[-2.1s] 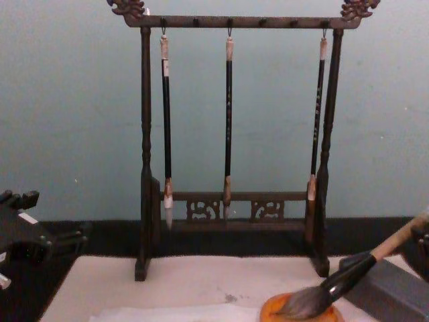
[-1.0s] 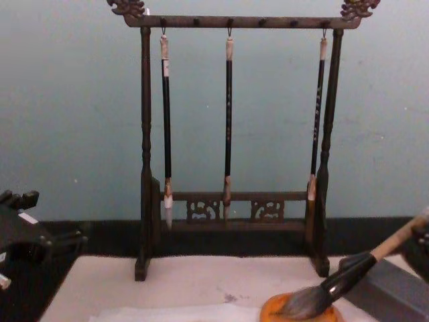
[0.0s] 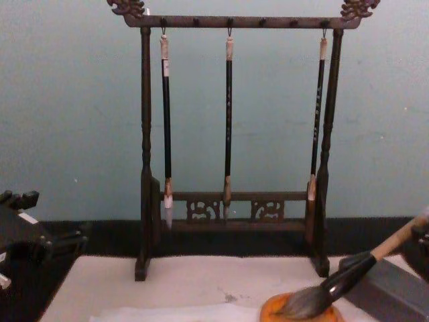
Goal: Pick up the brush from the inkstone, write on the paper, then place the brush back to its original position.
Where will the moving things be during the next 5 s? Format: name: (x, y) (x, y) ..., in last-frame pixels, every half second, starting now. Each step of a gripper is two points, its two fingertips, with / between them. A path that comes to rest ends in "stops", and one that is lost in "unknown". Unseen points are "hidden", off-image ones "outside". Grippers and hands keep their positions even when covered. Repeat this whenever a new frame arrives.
right gripper: (422, 242)/(413, 229) (422, 242)/(413, 229) (422, 242)/(413, 229) (425, 226)/(424, 244) (422, 215)/(428, 252) (409, 213)/(425, 252) (397, 211)/(414, 252) (388, 209)/(406, 251) (384, 209)/(402, 251) (386, 212)/(402, 249) (391, 219)/(402, 244)

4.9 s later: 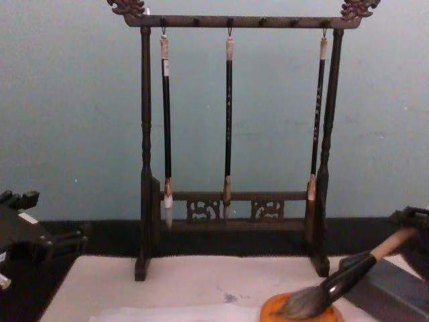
large calligraphy brush with wooden handle: (350, 274) (350, 274) (353, 272) (354, 246) (369, 240) (389, 245) (408, 250) (407, 260) (406, 267) (410, 274) (416, 278)
right gripper: (391, 219)/(402, 244) (394, 222)/(402, 239) (395, 220)/(404, 233) (395, 185)/(404, 198) (401, 168)/(411, 178) (411, 163)/(419, 170) (420, 157)/(427, 162) (408, 168)/(421, 171) (402, 176)/(417, 179) (404, 183)/(419, 186) (409, 189)/(424, 193)

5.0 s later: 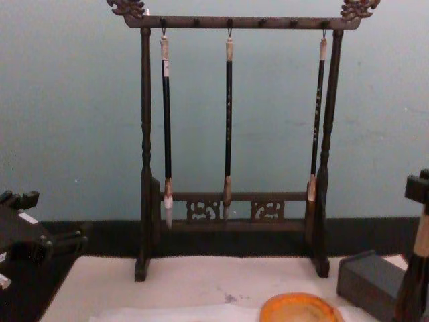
large calligraphy brush with wooden handle: (416, 278) (426, 279) (428, 272) (409, 247) (389, 221) (374, 213) (366, 225) (361, 239) (356, 253) (351, 264) (350, 266)
right gripper: (409, 189)/(424, 193) (416, 189)/(428, 193) (419, 182)/(428, 186) (416, 153)/(428, 158) (412, 124)/(426, 130) (411, 122)/(425, 130) (409, 150)/(420, 161) (405, 172)/(415, 184) (399, 191)/(409, 203) (394, 205)/(404, 217) (392, 207)/(402, 220)

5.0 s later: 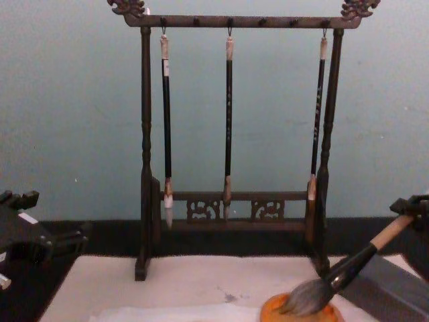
right gripper: (392, 207)/(402, 220) (393, 207)/(404, 220) (393, 212)/(403, 225) (394, 215)/(403, 229) (393, 215)/(404, 232) (389, 206)/(406, 241) (386, 200)/(407, 243) (394, 203)/(414, 245) (409, 209)/(425, 250) (400, 225)/(409, 245) (384, 242)/(386, 237)

